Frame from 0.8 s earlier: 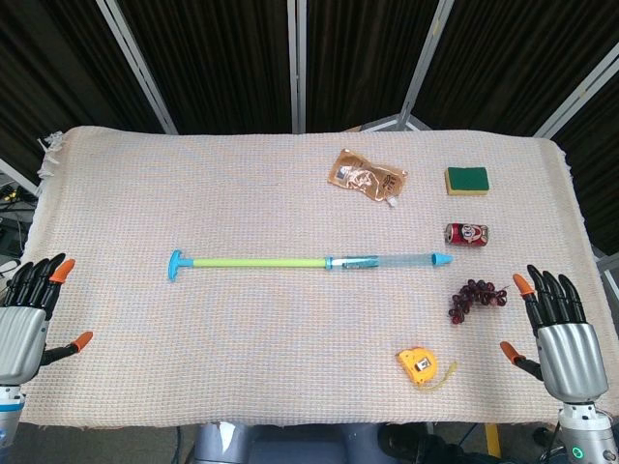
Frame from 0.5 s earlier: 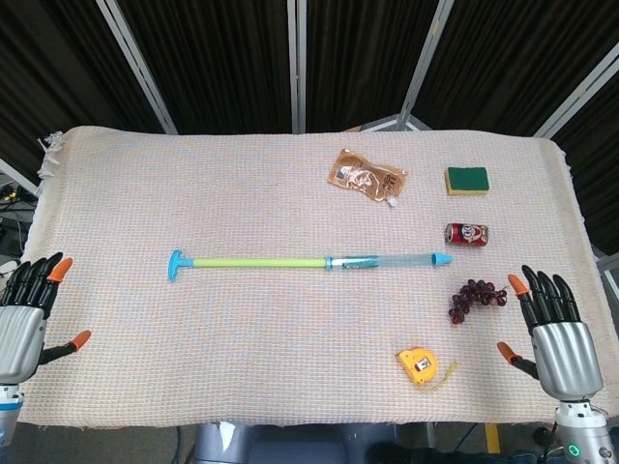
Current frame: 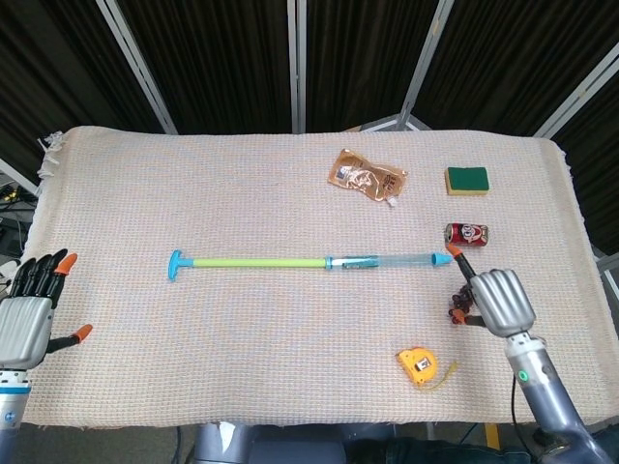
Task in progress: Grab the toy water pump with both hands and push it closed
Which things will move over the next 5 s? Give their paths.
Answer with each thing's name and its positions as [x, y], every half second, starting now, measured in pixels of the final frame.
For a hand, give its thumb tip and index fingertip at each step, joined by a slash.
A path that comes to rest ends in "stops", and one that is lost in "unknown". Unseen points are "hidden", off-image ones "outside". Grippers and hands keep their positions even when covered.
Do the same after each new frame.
left robot hand: [90, 327]/[75, 255] [93, 325]/[81, 254] [95, 324]/[85, 254] [99, 325]/[90, 255] [131, 304]/[132, 252] [169, 282]/[178, 250] [188, 277]/[195, 254] [192, 276]/[198, 258] [192, 273]/[197, 256] [210, 269]/[215, 253] [237, 275]/[242, 259]
right robot hand: [455, 312]/[449, 246] [426, 282]/[416, 238] [414, 275]/[406, 243] [414, 274]/[408, 252] [412, 278]/[407, 259] [411, 284]/[407, 263] [413, 284]/[409, 264] [412, 284]/[409, 264] [411, 285]/[406, 265] [390, 287]/[383, 266] [368, 286]/[362, 266]

